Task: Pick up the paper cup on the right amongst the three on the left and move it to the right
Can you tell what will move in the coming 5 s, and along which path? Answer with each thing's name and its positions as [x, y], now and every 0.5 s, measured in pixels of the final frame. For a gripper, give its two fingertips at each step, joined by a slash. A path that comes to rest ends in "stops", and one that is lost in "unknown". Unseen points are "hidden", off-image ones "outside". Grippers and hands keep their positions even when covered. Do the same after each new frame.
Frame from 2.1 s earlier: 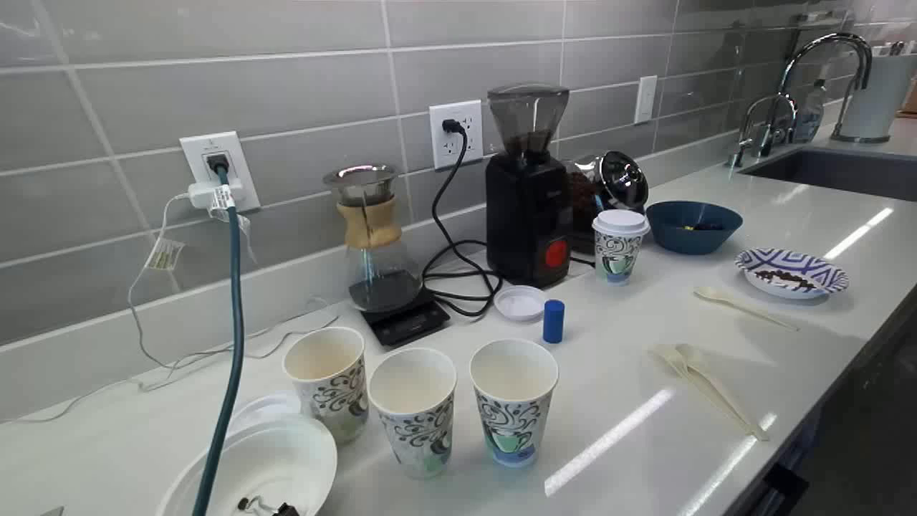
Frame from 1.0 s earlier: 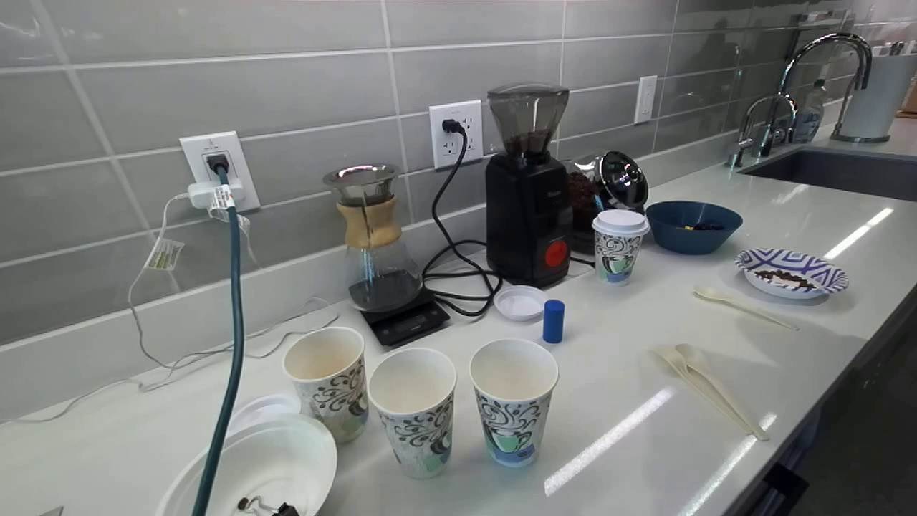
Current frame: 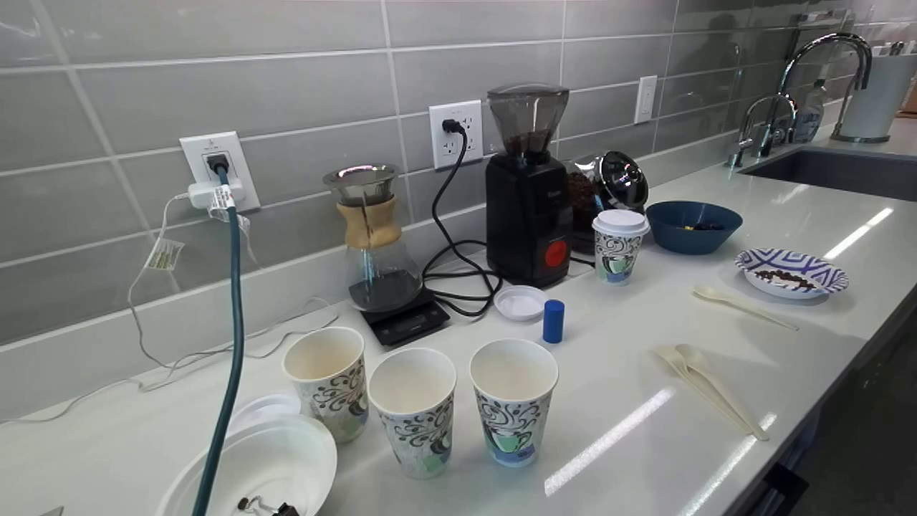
gripper: outside outside outside outside [871, 237]/[767, 250] [733, 218]/[657, 235] [736, 216]/[660, 234] [713, 247]/[640, 265] [663, 314]/[597, 338] [612, 318]/[547, 339] [575, 331]/[520, 349]

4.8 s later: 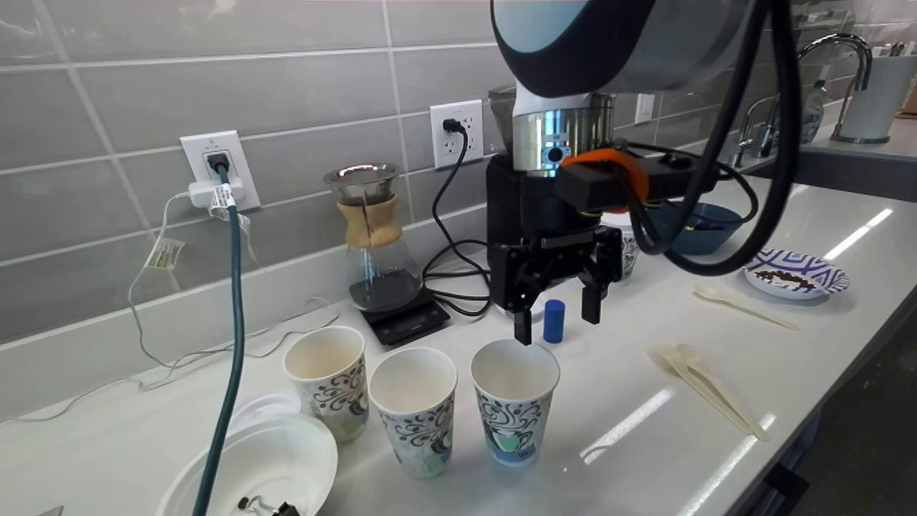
patterned paper cup: [513, 403] [524, 384] [534, 365] [577, 318] [651, 247] [609, 245] [613, 255] [620, 266] [624, 273] stops
gripper: [589, 321]/[527, 340] [557, 353]/[522, 365] [542, 357]/[540, 358] [609, 293]/[607, 293] [686, 230]/[683, 230] [639, 237]/[636, 237] [642, 256]/[640, 256] [653, 262]/[651, 261] [656, 267]/[644, 265] [665, 251]/[619, 244] [690, 232]/[612, 235]

